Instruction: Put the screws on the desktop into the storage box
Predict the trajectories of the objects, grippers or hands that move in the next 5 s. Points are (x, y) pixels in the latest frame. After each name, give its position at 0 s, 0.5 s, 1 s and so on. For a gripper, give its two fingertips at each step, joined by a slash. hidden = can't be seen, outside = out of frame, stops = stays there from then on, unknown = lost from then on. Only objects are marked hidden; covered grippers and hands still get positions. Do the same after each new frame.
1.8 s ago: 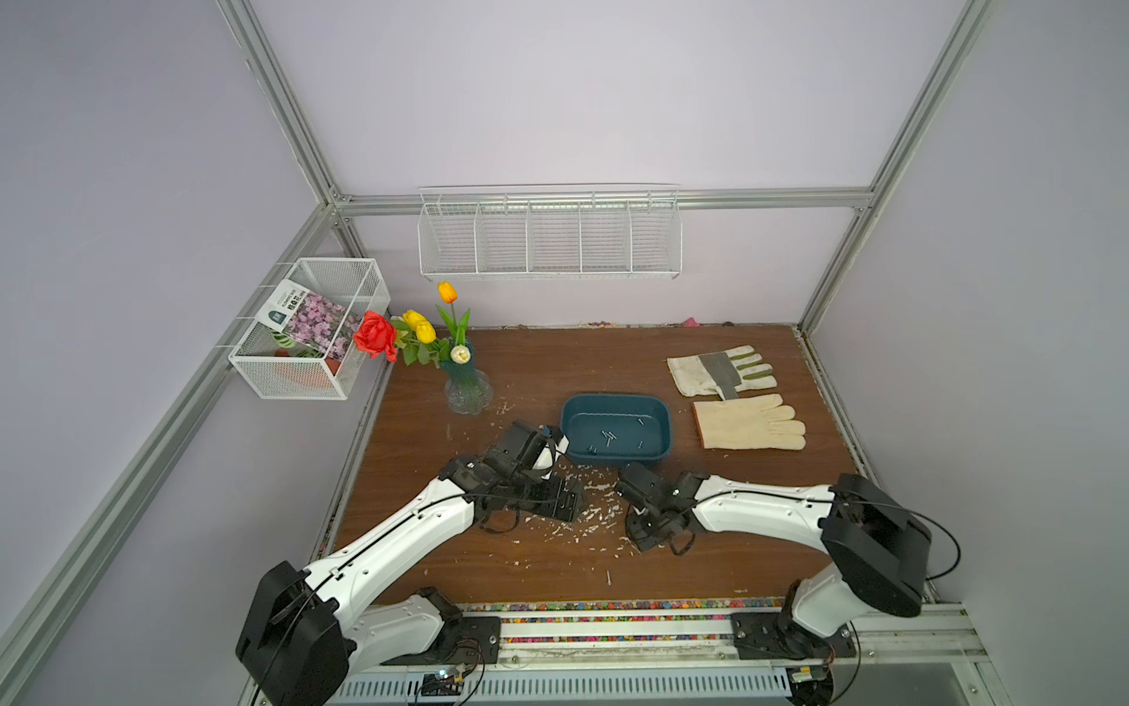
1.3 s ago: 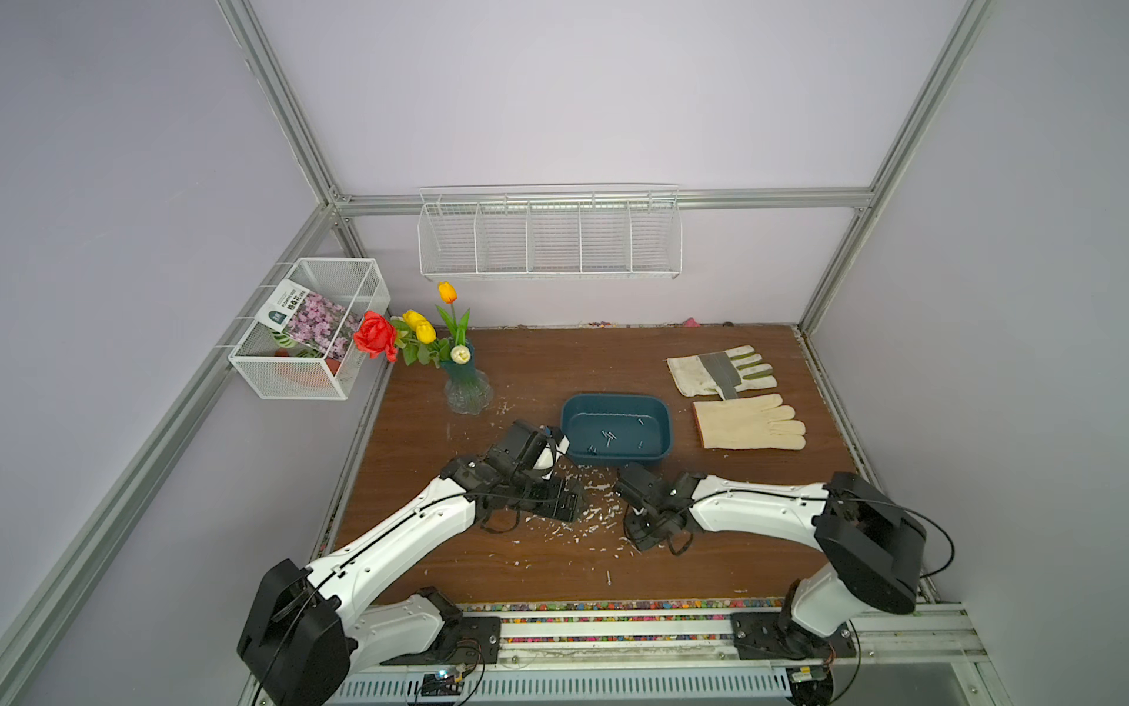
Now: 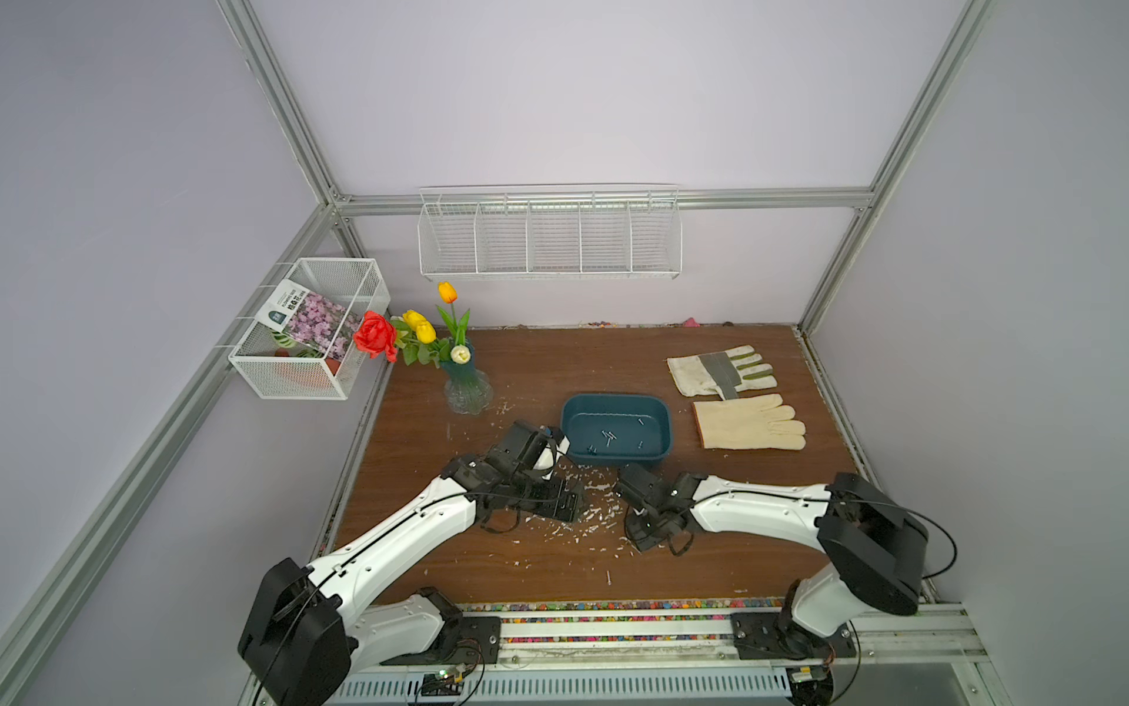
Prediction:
right gripper: (628, 538)/(635, 547) (630, 535)/(638, 545) (635, 537)/(645, 548) (642, 545)/(653, 558) (643, 548)/(654, 560) (644, 550)/(654, 562) (645, 552)/(654, 563) (647, 555)/(654, 563) (647, 553)/(654, 560) (642, 531)/(649, 538) (633, 484)/(639, 491)

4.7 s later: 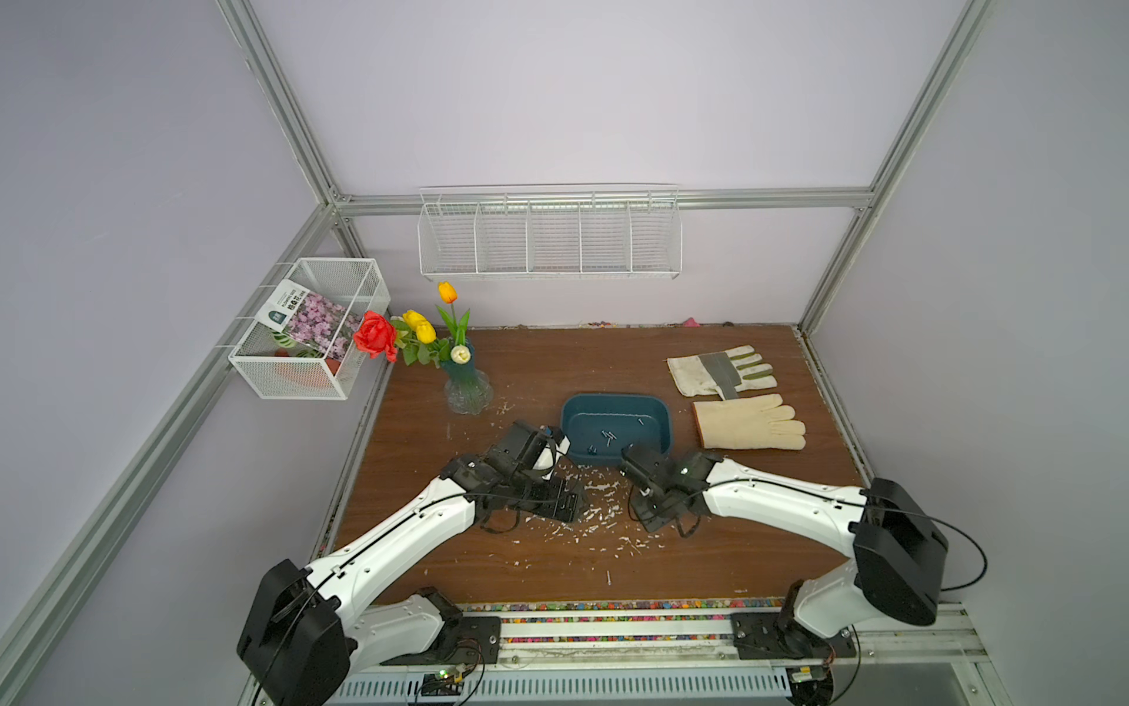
left gripper: (580, 492)/(573, 519) (580, 492)/(573, 519) (580, 492)/(573, 519) (580, 493)/(573, 519) (577, 500)/(572, 524) (577, 505)/(574, 526) (579, 509)/(575, 527) stops
right gripper: (640, 522)/(647, 529) (628, 459)/(633, 466) (626, 452)/(635, 464) (632, 472)/(645, 493) (646, 485)/(656, 507) stops

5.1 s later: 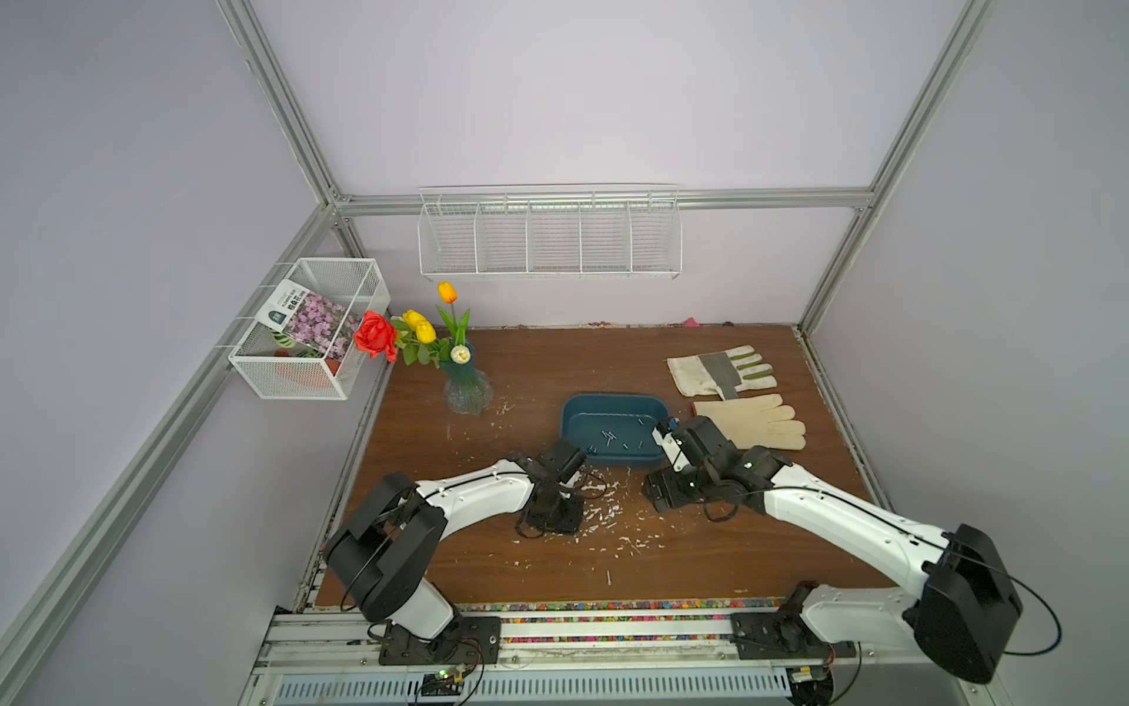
left gripper: (580, 515)/(577, 528) (580, 518)/(577, 525) (580, 519)/(577, 524) (581, 514)/(578, 520) (593, 478)/(590, 483) (601, 440)/(599, 447) (606, 415)/(603, 429) (595, 440)/(589, 463) (573, 487)/(564, 512) stops
right gripper: (644, 489)/(654, 510) (644, 489)/(654, 510) (644, 489)/(654, 510) (644, 489)/(654, 510) (645, 489)/(656, 510) (647, 489)/(657, 510) (646, 491)/(657, 512) (634, 498)/(647, 521) (617, 504)/(630, 525) (611, 500)/(623, 521) (607, 501)/(619, 520)

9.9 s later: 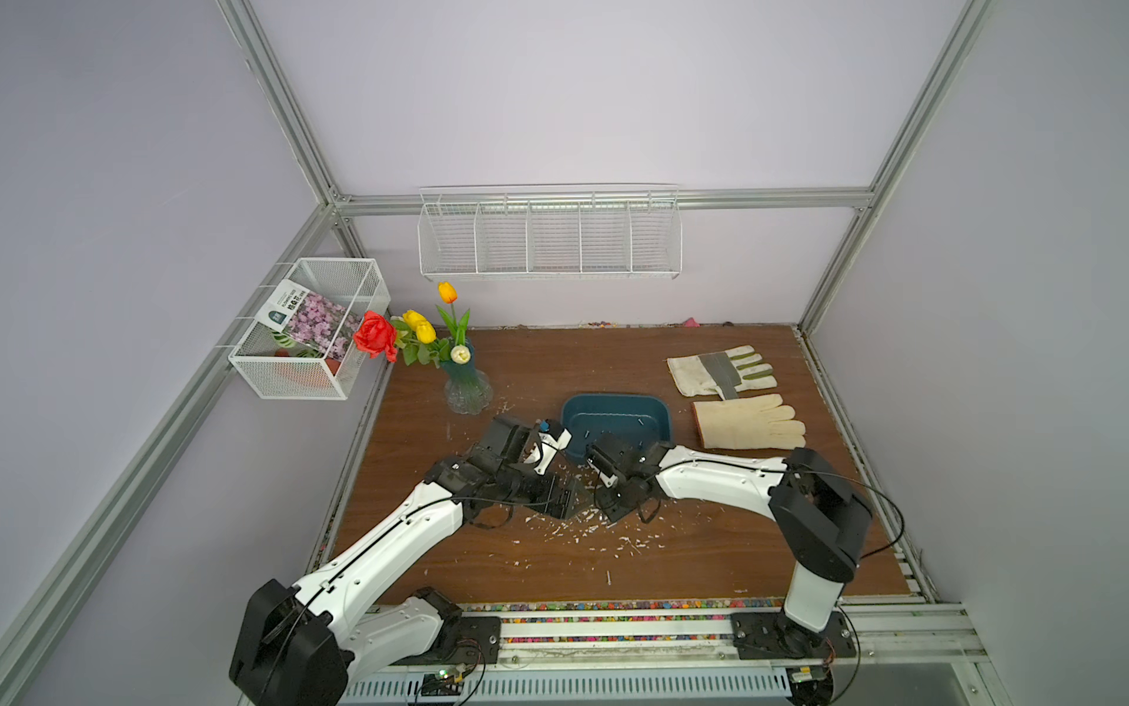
left gripper: (575, 492)/(566, 519) (575, 492)/(566, 519) (575, 492)/(566, 519) (575, 492)/(566, 519) (575, 492)/(566, 519) (580, 492)/(571, 517) (587, 494)/(579, 516) (598, 496)/(591, 514) (609, 498)/(602, 513) stops
right gripper: (602, 512)/(607, 519) (617, 473)/(623, 480) (617, 431)/(626, 443) (619, 452)/(632, 471) (613, 499)/(627, 520) (613, 526)/(629, 549) (631, 534)/(648, 557) (648, 535)/(664, 558) stops

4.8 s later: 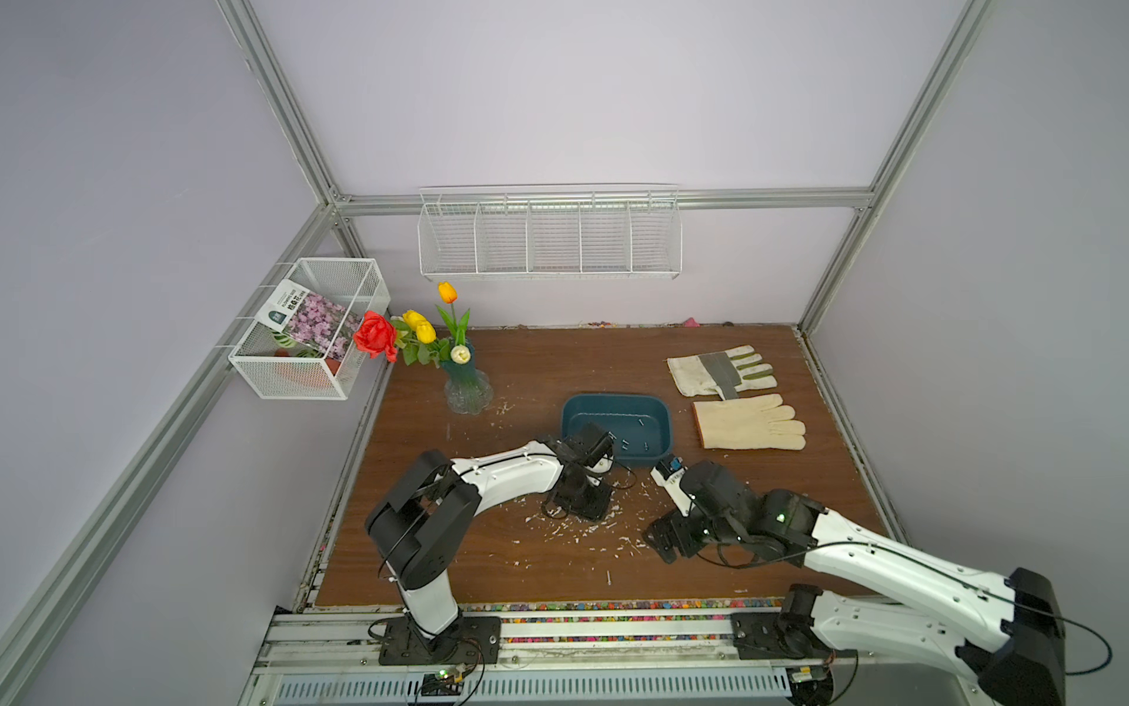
left gripper: (609, 505)/(603, 517) (610, 507)/(605, 517) (610, 509)/(606, 517) (610, 512)/(607, 517) (610, 512)/(607, 517) (614, 494)/(610, 499) (615, 455)/(610, 465) (616, 416)/(610, 431) (599, 442)/(590, 466) (578, 490)/(567, 514) (575, 501)/(564, 526)
right gripper: (644, 538)/(665, 563) (644, 538)/(665, 563) (645, 538)/(665, 562) (646, 538)/(665, 561) (646, 538)/(665, 561) (646, 538)/(665, 561) (646, 538)/(665, 561) (646, 538)/(665, 561) (646, 537)/(664, 560) (637, 534)/(653, 555) (621, 530)/(635, 551)

